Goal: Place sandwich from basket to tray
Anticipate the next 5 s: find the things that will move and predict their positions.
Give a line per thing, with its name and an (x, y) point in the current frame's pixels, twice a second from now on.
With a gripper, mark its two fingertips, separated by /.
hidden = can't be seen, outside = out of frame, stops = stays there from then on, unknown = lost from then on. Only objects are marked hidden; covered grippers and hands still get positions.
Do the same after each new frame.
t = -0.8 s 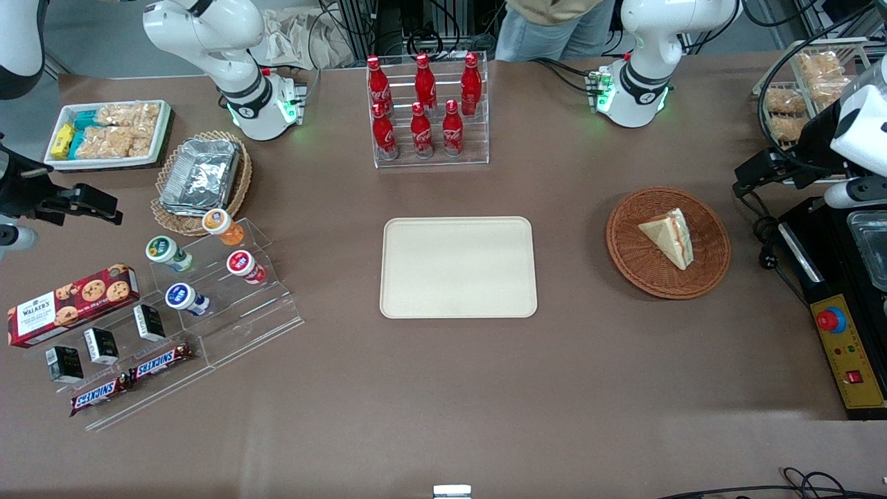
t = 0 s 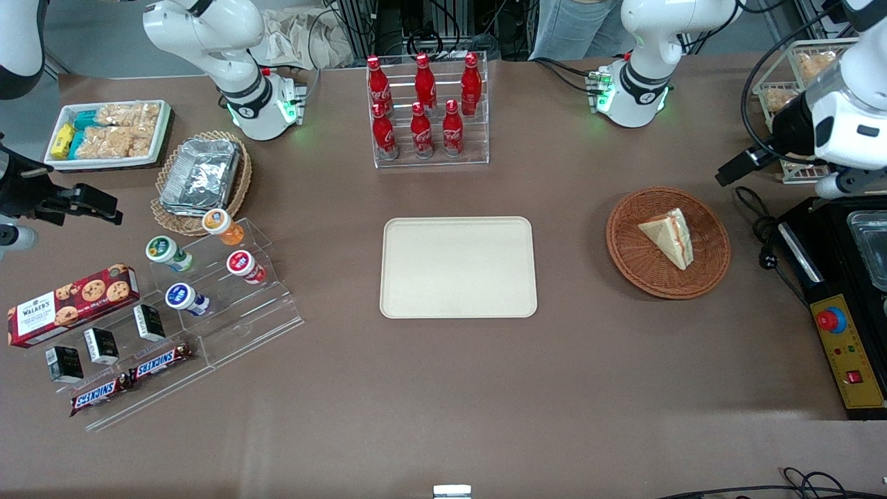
triangular sandwich: (669, 236) (669, 236) (669, 236) (669, 236) (669, 237) (674, 236) (679, 235) (685, 233) (699, 209) (655, 196) (570, 207)
gripper: (721, 183)/(764, 158) (712, 156)/(744, 127) (691, 191)/(717, 163) (668, 220)/(692, 193) (658, 231)/(681, 205) (657, 234)/(681, 208) (664, 238)/(681, 218) (680, 232)/(690, 221) (698, 202)/(706, 195) (669, 185)/(680, 180) (554, 184)/(566, 183)

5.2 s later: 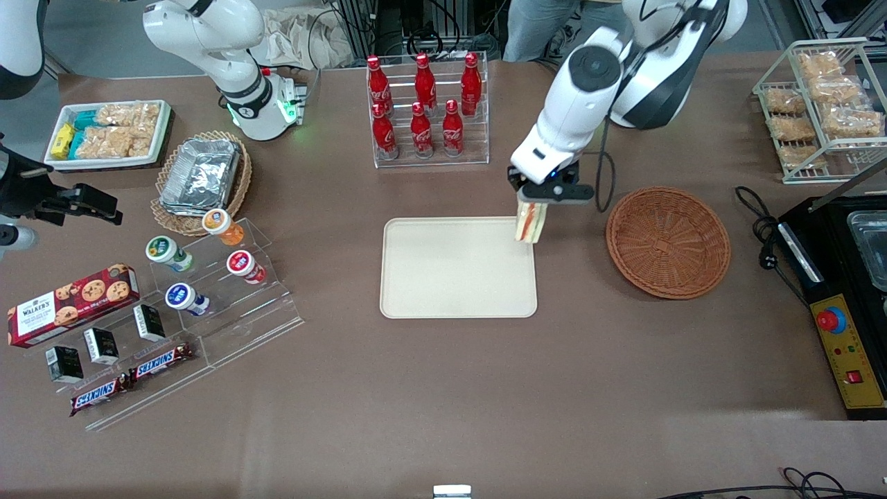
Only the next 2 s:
triangular sandwich: (529, 218) (520, 256) (518, 262) stops
gripper: (526, 198)/(538, 198) (519, 235)/(529, 235) (519, 240)/(528, 240) (505, 245)/(535, 245) (500, 245)/(541, 243)

